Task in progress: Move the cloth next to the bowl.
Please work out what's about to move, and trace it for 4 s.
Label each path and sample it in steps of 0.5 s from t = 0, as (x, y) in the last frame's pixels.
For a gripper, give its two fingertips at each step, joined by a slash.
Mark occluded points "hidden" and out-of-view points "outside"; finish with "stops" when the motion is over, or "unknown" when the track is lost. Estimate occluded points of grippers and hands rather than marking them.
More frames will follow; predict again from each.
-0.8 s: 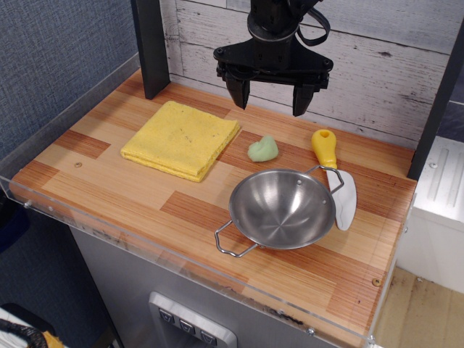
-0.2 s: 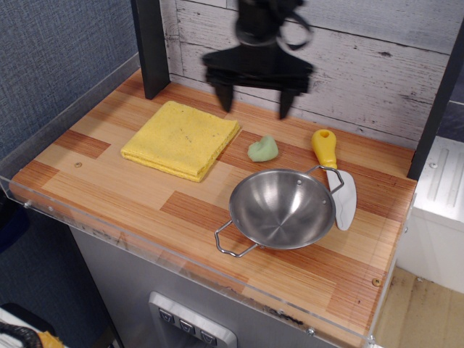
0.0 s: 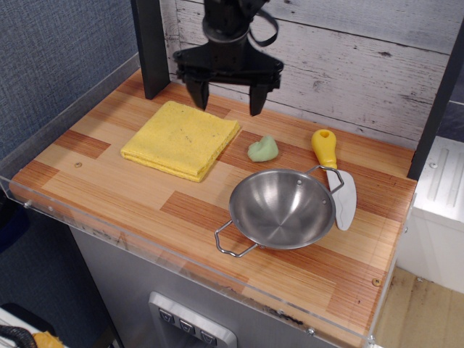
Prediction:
yellow folded cloth: (181, 140) (181, 140) (181, 140) (182, 140) (182, 141) (188, 172) (191, 203) (194, 217) (195, 213)
black robot gripper: (202, 109)/(254, 115) (166, 117)/(217, 120) (146, 126)/(195, 126) (149, 135)/(196, 135) (152, 145)/(198, 144) (157, 173)/(206, 173) (162, 199)/(213, 203) (166, 211)/(218, 215) (164, 197)/(220, 200)

